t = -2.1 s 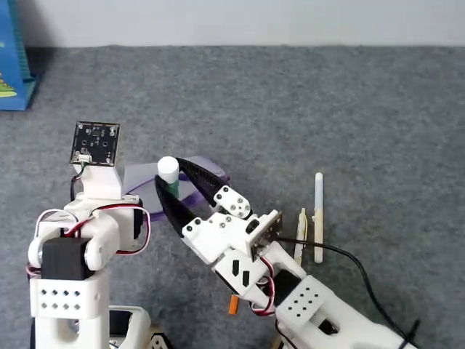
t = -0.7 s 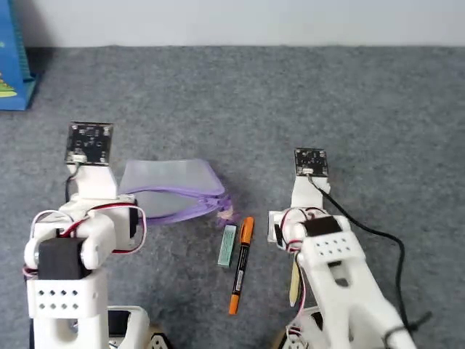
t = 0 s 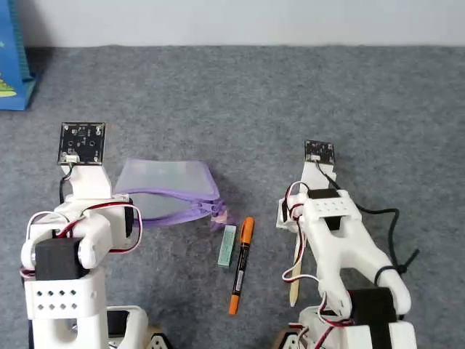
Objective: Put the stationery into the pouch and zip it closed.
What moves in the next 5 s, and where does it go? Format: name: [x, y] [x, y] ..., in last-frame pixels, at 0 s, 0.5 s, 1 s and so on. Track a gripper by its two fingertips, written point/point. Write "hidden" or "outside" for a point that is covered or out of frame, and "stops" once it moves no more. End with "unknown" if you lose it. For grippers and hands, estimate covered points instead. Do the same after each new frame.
pale yellow pen: [298, 257] [291, 258] [263, 253] [234, 228] [203, 183] [181, 184] [172, 187] [167, 187] stops
right gripper: [296, 225]/[308, 224] [291, 222]/[299, 221] [250, 215]/[263, 211] [219, 195]/[235, 186] [201, 156]/[221, 145] [177, 170]/[195, 157] [198, 178]/[216, 167] [230, 181]/[249, 173] [262, 183]/[283, 178] [292, 182]/[317, 180] [311, 183]/[336, 183]

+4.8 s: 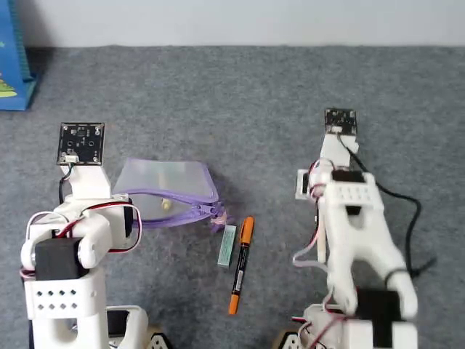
translucent purple zipper pouch: [166, 193] [166, 194] [166, 194] [166, 194] [166, 194] [166, 194] [166, 194] [165, 194] [165, 194] [155, 195] [137, 197]
green and white glue stick: [169, 169] [169, 169] [169, 169] [169, 169] [169, 169] [169, 169] [169, 169] [167, 169] [166, 169] [158, 169] [140, 169]
pale yellow pen: [163, 188] [165, 190] [166, 190] [166, 190] [166, 190] [166, 190] [166, 190] [168, 188] [169, 186] [169, 184] [153, 186]
white and cream pen: [319, 217] [320, 217] [322, 220] [303, 227] [284, 231] [256, 225] [206, 200] [179, 197] [153, 194] [144, 194] [126, 194]
left gripper: [108, 201]/[114, 203] [108, 204]/[114, 205] [108, 204]/[114, 205] [108, 204]/[114, 205] [108, 204]/[114, 205] [108, 204]/[114, 205] [108, 204]/[114, 205] [109, 204]/[114, 205] [109, 204]/[115, 205] [101, 204]/[107, 205] [81, 206]/[87, 206]
right gripper: [310, 181]/[338, 181] [312, 185]/[333, 185] [317, 188]/[327, 188] [295, 192]/[306, 190] [272, 198]/[284, 192] [245, 199]/[258, 190] [215, 184]/[228, 170] [192, 186]/[215, 165] [169, 188]/[201, 161] [222, 195]/[251, 183] [242, 224]/[270, 217]

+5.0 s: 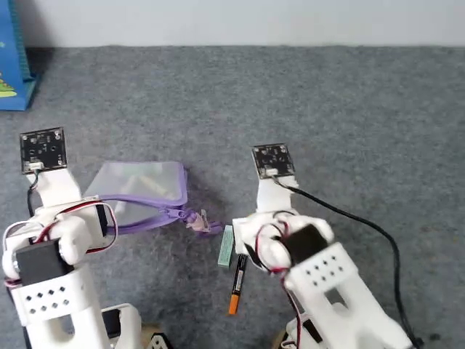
translucent purple zipper pouch: [137, 197] [137, 197] [137, 197] [137, 197] [161, 188] [164, 187] [164, 187] [164, 187] [161, 188] [153, 190] [149, 192]
green and white glue stick: [140, 169] [140, 169] [140, 169] [140, 169] [152, 162] [155, 161] [155, 161] [155, 161] [155, 161] [153, 162] [151, 162]
pale yellow pen: [153, 186] [153, 186] [154, 186] [154, 186] [168, 176] [171, 175] [171, 175] [171, 175] [172, 177] [170, 180] [169, 182]
white and cream pen: [126, 194] [126, 194] [126, 195] [126, 196] [145, 187] [149, 186] [149, 186] [149, 186] [146, 188] [137, 189] [133, 189]
orange and black marker: [240, 265] [240, 265] [241, 264] [249, 269] [258, 243] [228, 224] [200, 194] [180, 186] [165, 195] [144, 197] [140, 199]
left gripper: [81, 206]/[87, 206] [81, 206]/[87, 206] [82, 207]/[88, 207] [82, 207]/[88, 207] [107, 200]/[113, 201] [111, 198]/[117, 199] [111, 198]/[117, 199] [111, 198]/[117, 200] [108, 199]/[114, 201] [99, 199]/[105, 200] [94, 199]/[100, 200]
right gripper: [243, 224]/[270, 217] [238, 227]/[263, 223] [243, 230]/[258, 229] [243, 226]/[256, 225] [245, 201]/[260, 197] [219, 193]/[236, 185] [195, 175]/[217, 163] [175, 177]/[193, 163] [178, 189]/[195, 173] [203, 199]/[226, 185] [227, 229]/[253, 221]

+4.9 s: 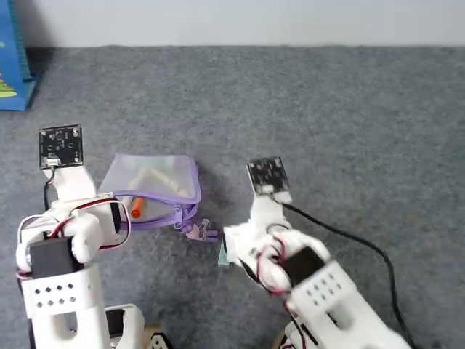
translucent purple zipper pouch: [149, 192] [149, 192] [149, 192] [149, 192] [158, 191] [166, 190] stops
white and cream pen: [133, 189] [133, 190] [133, 190] [133, 190] [139, 192] [145, 194] [146, 193] [147, 192] [146, 192] [143, 191] [141, 191]
orange and black marker: [140, 198] [140, 199] [140, 199] [140, 199] [149, 198] [157, 198] [158, 198] [159, 198] [157, 198] [153, 197] [149, 196]
mint green eraser: [227, 245] [227, 245] [228, 245] [231, 243] [214, 236] [198, 229] [190, 211] [183, 193] [175, 184] [167, 187] [161, 190]
left gripper: [94, 199]/[100, 200] [94, 201]/[100, 201] [94, 201]/[100, 201] [94, 201]/[100, 201] [103, 198]/[109, 200] [111, 196]/[117, 198] stops
right gripper: [229, 228]/[255, 220] [217, 233]/[242, 229] [222, 233]/[237, 232] [224, 223]/[238, 222] [205, 216]/[218, 208] [185, 208]/[198, 194] [177, 195]/[190, 182] [169, 182]/[182, 170] [171, 184]/[186, 172] [191, 208]/[211, 195] [205, 227]/[227, 215]

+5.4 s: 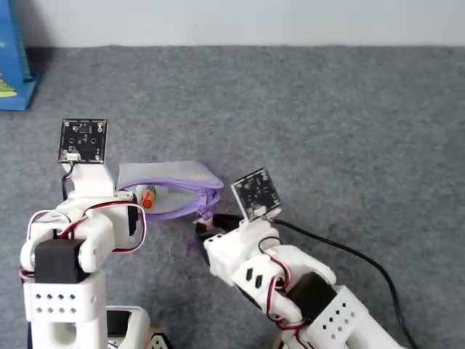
translucent purple zipper pouch: [167, 190] [167, 189] [167, 189] [168, 191] [168, 192] [167, 190] [167, 189] [173, 187] [206, 184] [224, 172] [229, 171]
white and cream pen: [141, 191] [141, 190] [141, 190] [140, 192] [140, 193] [141, 192] [141, 190] [141, 188] hidden [216, 184] hidden
orange and black marker: [149, 196] [149, 196] [149, 196] [149, 197] [149, 198] [149, 197] [149, 195] [148, 193] hidden [223, 190] [225, 194]
left gripper: [111, 196]/[117, 198] [111, 196]/[117, 198] [111, 196]/[117, 198] [112, 196]/[118, 198] [112, 196]/[118, 198] [112, 196]/[117, 198] [111, 194]/[118, 196] [124, 181]/[141, 185] [185, 158]/[228, 180] [232, 158]/[274, 189] [248, 164]/[288, 200]
right gripper: [198, 223]/[213, 216] [198, 217]/[213, 212] [199, 214]/[217, 206] [200, 219]/[216, 211] [201, 222]/[216, 214] [201, 220]/[216, 212] [199, 220]/[214, 214] [204, 229]/[220, 222] [214, 242]/[229, 234] [216, 248]/[229, 239] [216, 249]/[230, 240]

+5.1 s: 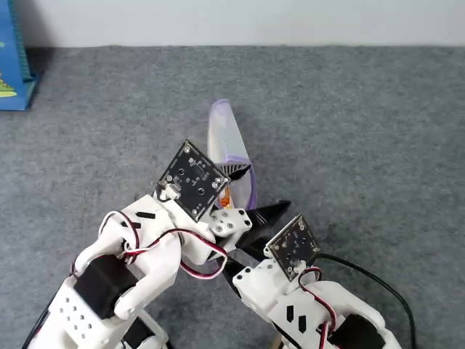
translucent purple zipper pouch: [230, 171] [264, 193] [270, 186] [253, 244] [253, 244] [253, 244] [253, 244] [240, 238] [220, 242] stops
green and white glue stick: hidden [256, 161] [254, 166] [256, 185] [256, 185] [256, 185] [256, 185] [239, 180] [210, 185] stops
pale yellow pen: hidden [238, 184] [241, 180] [243, 231] [243, 231] [243, 231] [243, 231] [227, 228] [203, 244] stops
white and cream pen: hidden [275, 186] [281, 181] [271, 235] [271, 235] [271, 235] [271, 235] [257, 229] [234, 230] stops
orange and black marker: [225, 195] [260, 188] [266, 182] [262, 234] [262, 234] [262, 234] [262, 234] [248, 229] [225, 233] stops
mint green eraser: hidden [252, 177] [255, 177] [256, 209] [256, 209] [256, 209] [256, 209] [240, 204] [215, 209] stops
left gripper: [251, 165]/[291, 202] [177, 133]/[230, 155] [154, 164]/[200, 187] [163, 195]/[209, 226] [147, 201]/[190, 225] [146, 204]/[190, 227] [147, 207]/[190, 230] [128, 205]/[174, 221] [117, 204]/[166, 215] stops
right gripper: [217, 249]/[230, 241] [221, 233]/[237, 226] [240, 222]/[257, 217] [251, 222]/[256, 220] [262, 214]/[268, 212] [290, 227]/[297, 225] [295, 226]/[302, 225] [275, 208]/[283, 207] [249, 207]/[256, 204] [248, 227]/[255, 224] [246, 247]/[254, 244]

